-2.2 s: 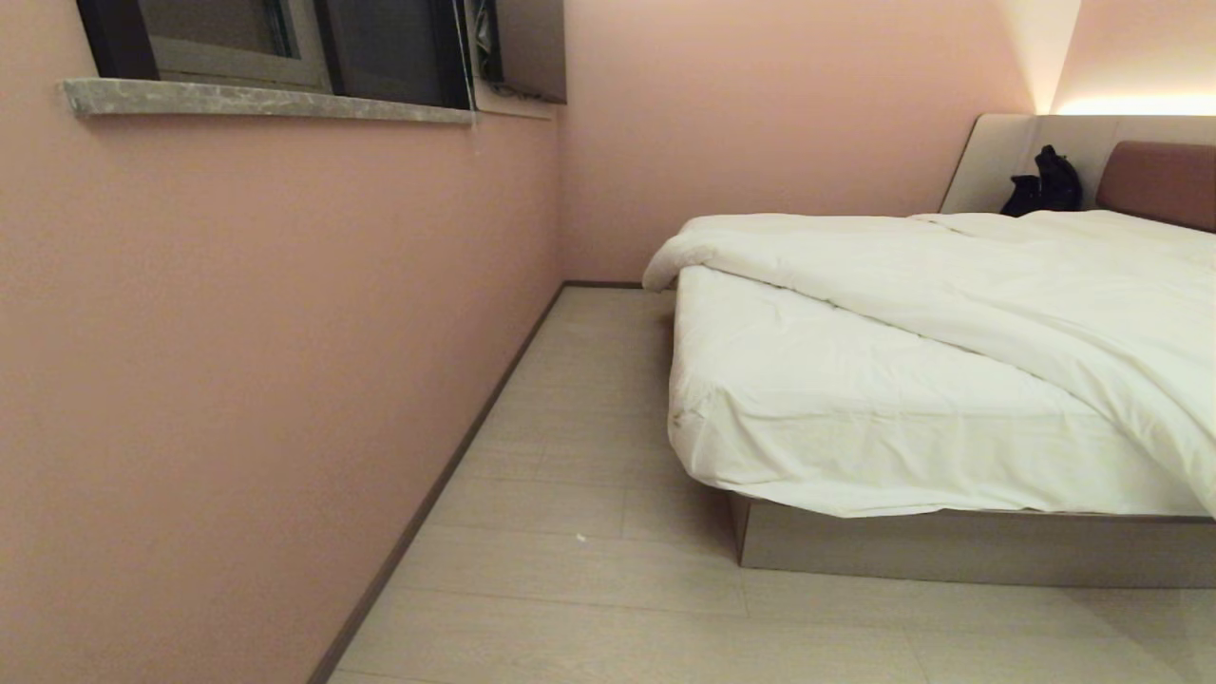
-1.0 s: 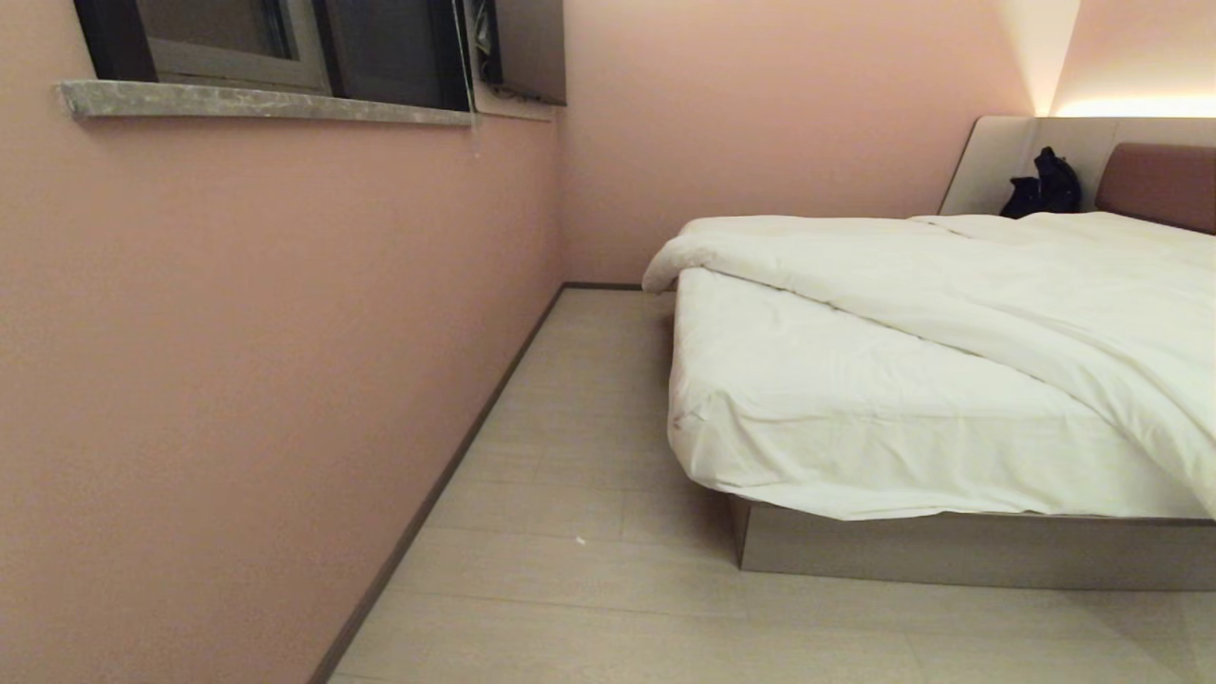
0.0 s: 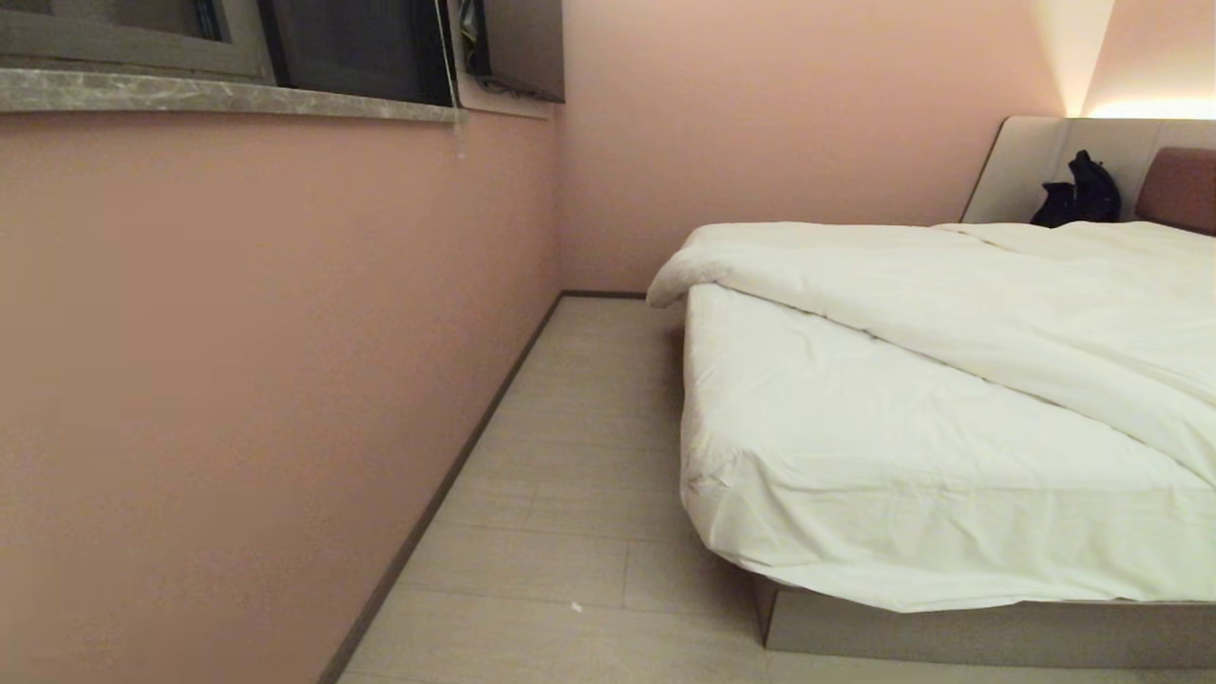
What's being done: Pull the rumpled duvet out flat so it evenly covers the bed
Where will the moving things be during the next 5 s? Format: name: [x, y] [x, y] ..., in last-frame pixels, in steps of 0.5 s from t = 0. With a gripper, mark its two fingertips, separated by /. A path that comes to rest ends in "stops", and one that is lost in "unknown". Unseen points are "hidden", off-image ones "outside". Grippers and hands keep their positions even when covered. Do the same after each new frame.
white duvet: [1016, 304] [1015, 306] [1013, 310] [1010, 314] [1001, 325] [990, 336] [980, 348] [962, 362] [943, 376] [920, 386] [896, 396]

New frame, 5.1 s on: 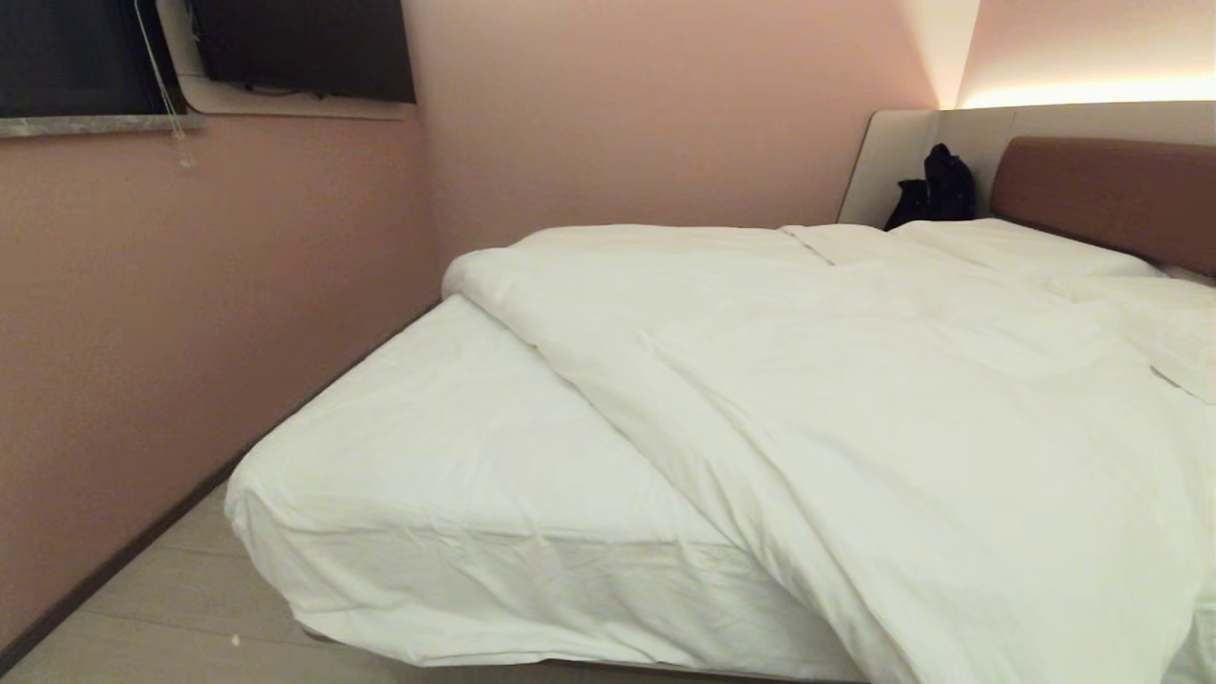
white duvet: [893, 397] [869, 397] [855, 397] stops
robot's right gripper: outside outside outside outside outside [1090, 429]/[1090, 429] [828, 280]/[828, 280] [742, 337]/[742, 337] [716, 374]/[723, 371] [663, 411]/[704, 388] [658, 431]/[711, 400]

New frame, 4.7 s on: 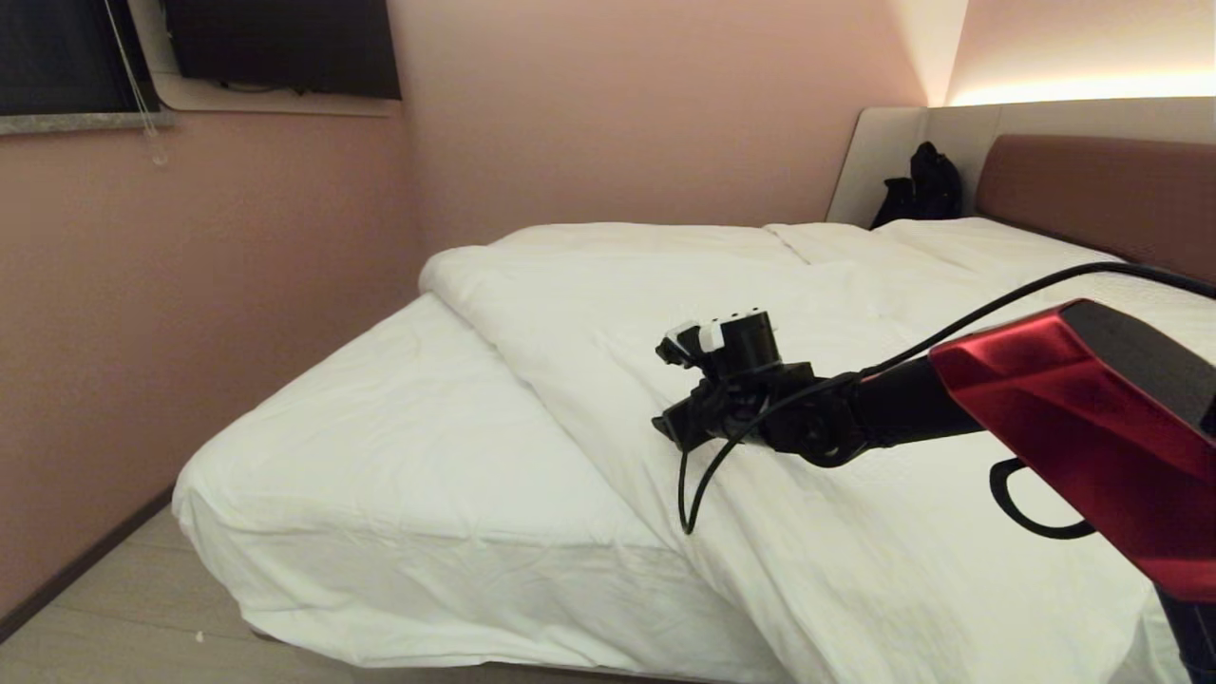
white duvet: [855, 397] [855, 397] [855, 397] [855, 397] [855, 397] [855, 397] [855, 397] [855, 396] [859, 396] [868, 399] [883, 405]
robot's right gripper: [658, 420]/[705, 393] [658, 433]/[714, 401] [663, 429]/[723, 395] [676, 429]/[736, 393] [688, 421]/[747, 384] [708, 414]/[767, 379] [729, 406]/[761, 387] [751, 383]/[752, 383] [801, 365]/[802, 365] [974, 368]/[974, 368] outside

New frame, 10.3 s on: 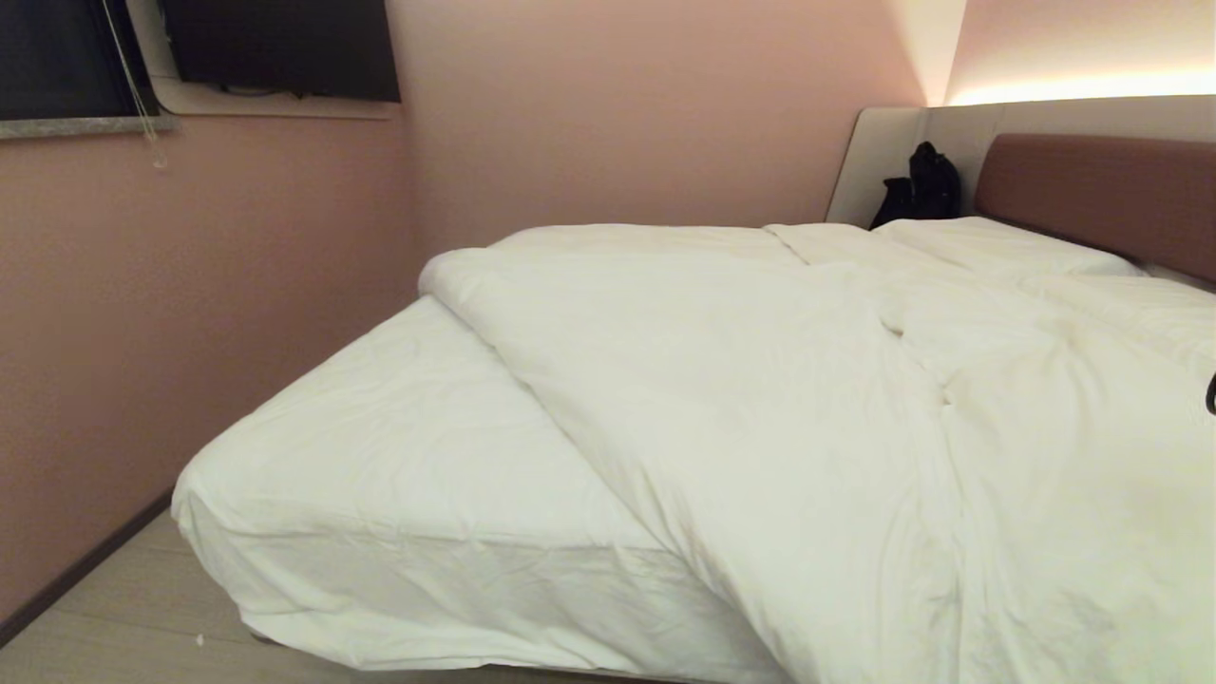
robot's right gripper: outside outside outside outside outside outside outside [1197, 565]/outside [1202, 575]/outside outside outside

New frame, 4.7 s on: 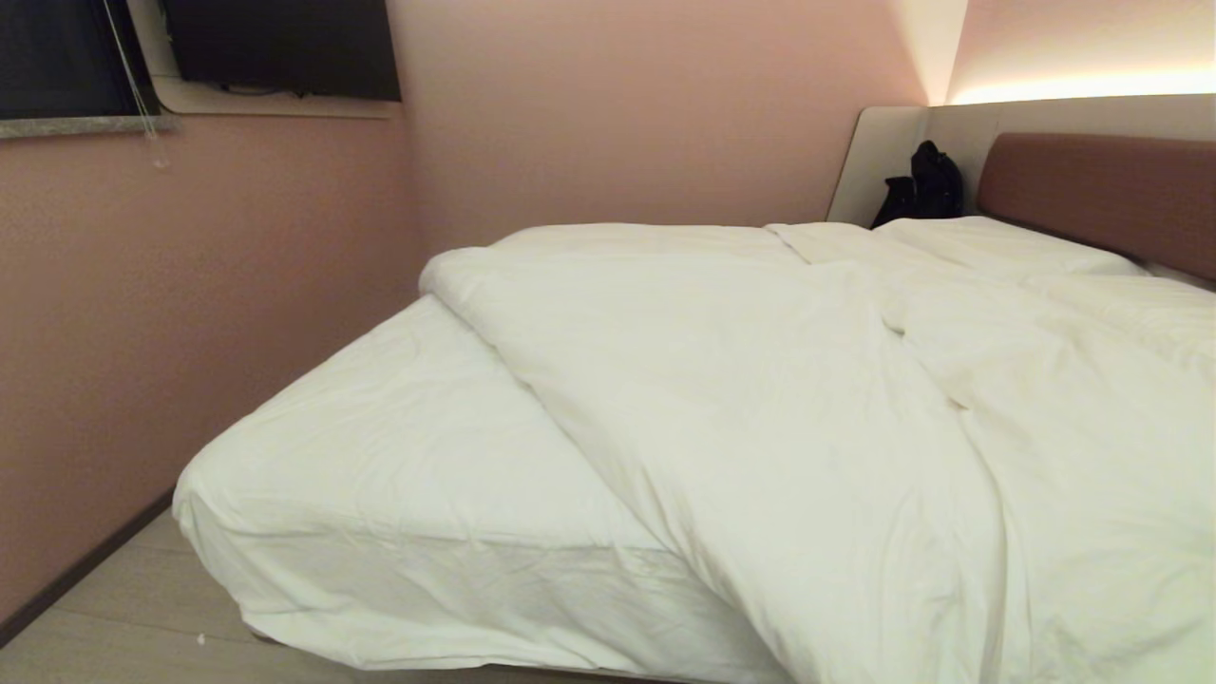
robot's right gripper: outside outside outside outside outside outside outside outside [1118, 412]/[1118, 412] [1018, 410]/[1018, 411] [960, 405]/[998, 423]

